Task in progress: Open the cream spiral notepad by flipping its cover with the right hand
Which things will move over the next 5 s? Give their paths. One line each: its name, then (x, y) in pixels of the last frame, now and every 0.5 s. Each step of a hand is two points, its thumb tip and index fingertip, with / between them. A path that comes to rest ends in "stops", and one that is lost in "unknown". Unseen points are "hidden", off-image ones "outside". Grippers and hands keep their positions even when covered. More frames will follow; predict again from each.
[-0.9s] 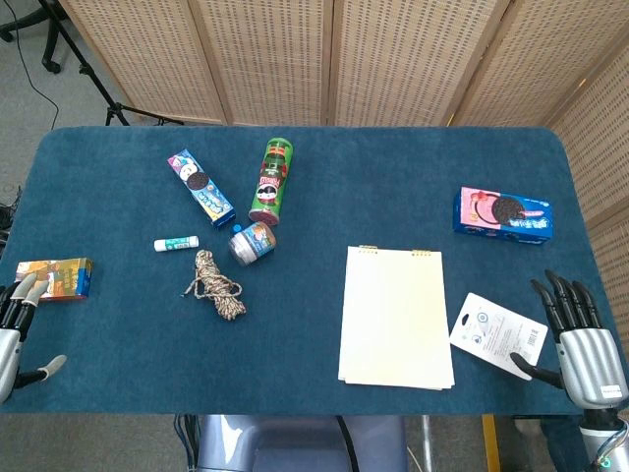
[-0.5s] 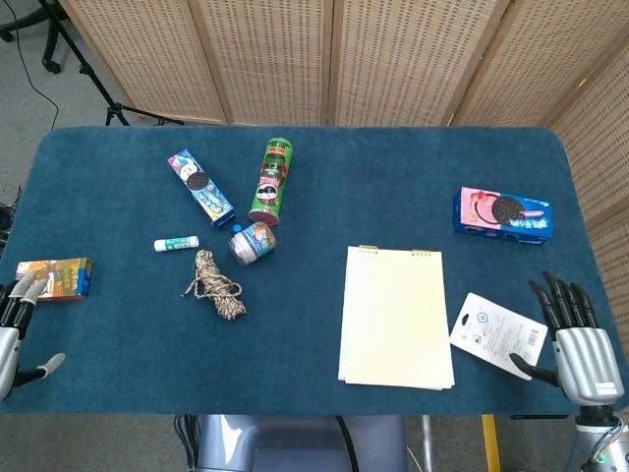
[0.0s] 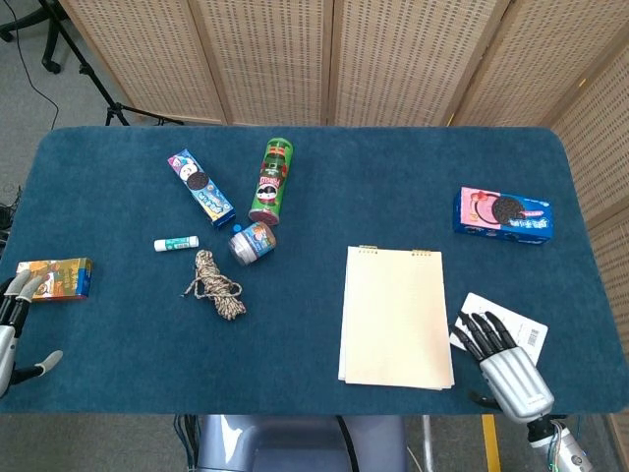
cream spiral notepad: (395, 318) (395, 318) (395, 317) (394, 315) (391, 311) (390, 309) (388, 306) (386, 306) (382, 320) (370, 340) (362, 353)
right robot hand: (469, 394)/(451, 326) (449, 396)/(426, 349) (443, 390)/(421, 348) (440, 386)/(421, 344) (438, 379)/(418, 337) (435, 374)/(414, 335) (429, 371)/(418, 348) (425, 370)/(419, 353) (423, 384)/(415, 368) (413, 401)/(403, 387) (398, 416)/(384, 405)

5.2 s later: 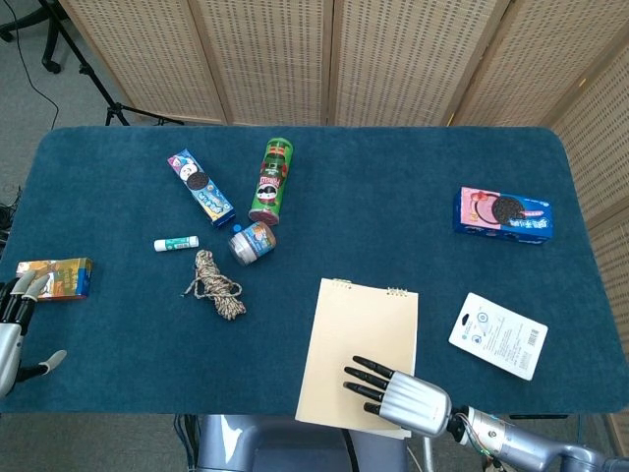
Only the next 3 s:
cream spiral notepad: (361, 357) (360, 354) (356, 324) (363, 294) (375, 271) (375, 277) (374, 278)
left robot hand: (66, 352)/(48, 276) (67, 352)/(49, 276) (66, 351)/(47, 276) (63, 347)/(43, 272) (62, 339)/(42, 265) (65, 341)/(47, 265) (64, 346)/(46, 268)
right robot hand: (391, 422)/(376, 412) (385, 404)/(379, 394) (385, 307)/(388, 295) (406, 218)/(417, 201) (441, 186)/(461, 155) (446, 230)/(466, 168) (457, 274)/(463, 206)

